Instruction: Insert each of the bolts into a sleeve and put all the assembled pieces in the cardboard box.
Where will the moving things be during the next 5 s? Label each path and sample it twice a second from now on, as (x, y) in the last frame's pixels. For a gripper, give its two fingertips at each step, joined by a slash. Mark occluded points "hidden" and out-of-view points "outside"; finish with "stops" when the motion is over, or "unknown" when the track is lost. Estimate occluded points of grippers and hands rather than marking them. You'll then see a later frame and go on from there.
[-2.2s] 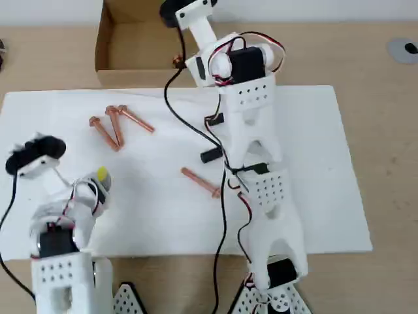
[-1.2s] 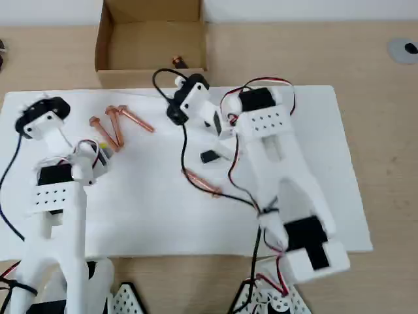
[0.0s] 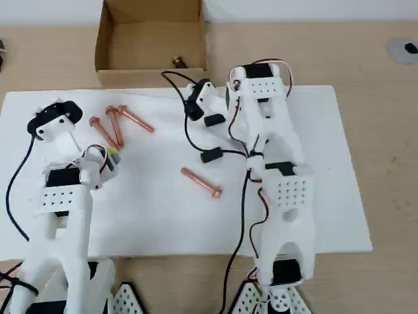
black sleeve: hidden hidden (242, 135) (245, 110) (242, 80) (240, 99) (240, 119) (239, 123) stops
left gripper: (97, 157)/(112, 149) (98, 158)/(113, 151) (98, 158)/(113, 151) (98, 158)/(113, 151) (97, 157)/(112, 150) (41, 128)/(56, 118) (72, 140)/(85, 110) (81, 142)/(94, 113) (84, 141)/(98, 117) (86, 141)/(99, 122) (86, 141)/(98, 126)
right gripper: (241, 141)/(253, 124) (241, 141)/(250, 129) (242, 141)/(249, 132) (245, 116)/(252, 107) (242, 88)/(250, 77) (241, 107)/(249, 96) (240, 127)/(248, 116) (240, 131)/(248, 120) stops

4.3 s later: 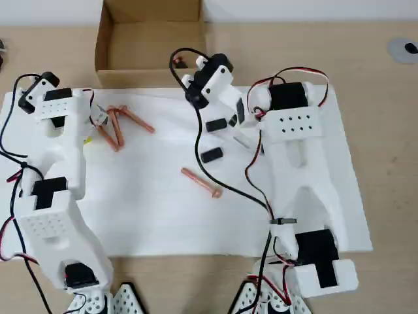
copper bolt: (104, 133) (102, 136) (100, 139) (98, 140) (95, 136) (98, 134) (100, 131) (108, 130) (122, 130) (135, 133) (144, 149)
black sleeve: (238, 124) (238, 125) (238, 125) (238, 125) hidden hidden hidden (195, 159) (179, 174) (165, 187) (166, 188)
left gripper: (86, 141)/(100, 120) (86, 141)/(98, 125) (86, 140)/(97, 129) (87, 139)/(95, 131) (85, 135)/(92, 128) (91, 133)/(99, 127) (97, 130)/(107, 127) (106, 128)/(116, 125) (118, 125)/(130, 122) (129, 125)/(141, 122) (134, 140)/(146, 137)
right gripper: (239, 132)/(247, 121) (239, 132)/(247, 121) (239, 132)/(247, 121) (238, 131)/(246, 121) (230, 124)/(240, 115) (218, 139)/(229, 131) (207, 154)/(218, 147) (193, 169)/(204, 163) (175, 184)/(187, 178) (161, 196)/(173, 190) (161, 196)/(174, 190)

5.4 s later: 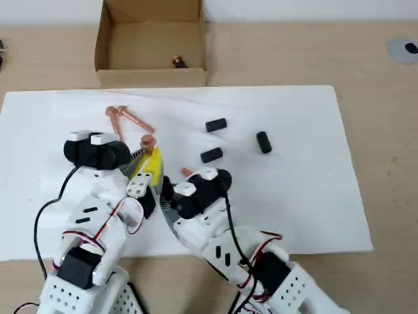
copper bolt: (155, 160) (154, 156) (151, 151) (153, 155) (158, 165) (167, 181) (168, 187) (178, 175) (194, 146) hidden hidden
black sleeve: (167, 188) (167, 188) (167, 188) (167, 188) (167, 189) (168, 189) (169, 192) (180, 179) (196, 149) hidden hidden
left gripper: (146, 150)/(157, 147) (144, 147)/(156, 145) (140, 142)/(154, 140) (142, 147)/(156, 144) (149, 159)/(162, 156) (158, 175)/(171, 175) (138, 166)/(164, 167) (87, 151)/(114, 139) (84, 163)/(107, 148) (91, 169)/(112, 157) (97, 173)/(116, 165)
right gripper: (162, 197)/(174, 190) (162, 197)/(174, 190) (161, 197)/(174, 190) (162, 197)/(174, 191) (162, 198)/(175, 191) (165, 200)/(177, 192) (163, 199)/(176, 192) (174, 187)/(187, 181) (193, 158)/(205, 152) (191, 122)/(203, 116) (183, 85)/(196, 79)

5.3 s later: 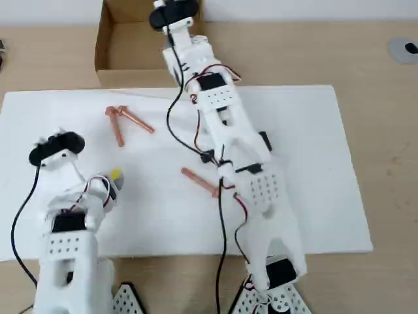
right gripper: (179, 63)/(191, 58) (183, 61)/(196, 57) (184, 62)/(201, 54) (171, 80)/(192, 69) (187, 103)/(210, 89) (253, 164)/(272, 147) (261, 150)/(279, 136) (251, 136)/(271, 122) (247, 150)/(268, 137) (249, 151)/(269, 141) (252, 150)/(270, 141)

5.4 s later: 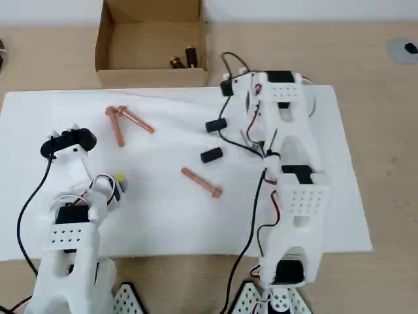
copper bolt: (116, 126) (116, 126) (117, 126) (128, 127) stops
copper bolt: (136, 118) (136, 118) (137, 118) (145, 119) stops
copper bolt: (202, 183) (202, 183) (204, 182) (216, 169) (214, 169) stops
black sleeve: (216, 125) (216, 125) (215, 120) hidden hidden (199, 90) stops
black sleeve: (212, 155) (212, 155) (214, 152) (223, 147) (227, 164) (228, 168) stops
black sleeve: (264, 143) (265, 145) (265, 120) hidden (273, 112) (268, 152) (266, 161) (264, 163) (260, 163) (258, 164) (259, 167)
white paper sheet: (165, 158) (165, 158) (166, 156) (172, 148) (172, 150) (167, 156) stops
right gripper: (255, 149)/(272, 141) (259, 151)/(271, 144) (259, 126)/(272, 120) (266, 97)/(278, 91) (267, 113)/(280, 106) (262, 156)/(275, 150) (261, 165)/(274, 159) (260, 169)/(276, 160) (255, 161)/(273, 151) (251, 163)/(269, 153) (250, 176)/(267, 167)

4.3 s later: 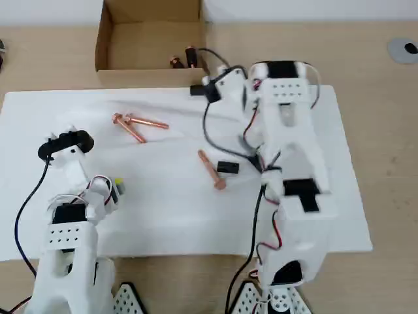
black sleeve: (257, 163) (261, 166) (257, 169) (259, 168) (265, 155) (271, 123) (270, 104) (261, 115) (251, 125) (248, 125) (246, 124)
white paper sheet: (166, 158) (166, 158) (166, 158) (166, 158) (166, 157) (170, 153) (174, 148) stops
left gripper: (101, 183)/(118, 179) (101, 183)/(118, 179) (101, 183)/(118, 179) (102, 183)/(119, 179) (103, 183)/(120, 179) (103, 183)/(120, 179) (106, 178)/(123, 171) (114, 164)/(129, 151) (121, 150)/(136, 131) (119, 130)/(135, 110) (120, 130)/(136, 106)
right gripper: (251, 154)/(270, 145) (250, 175)/(268, 166) (251, 177)/(265, 169) (254, 174)/(266, 167) (259, 161)/(272, 155) (266, 130)/(278, 123) (266, 111)/(278, 105) (256, 121)/(269, 116) (247, 132)/(259, 126) (244, 132)/(256, 126) (242, 130)/(254, 124)

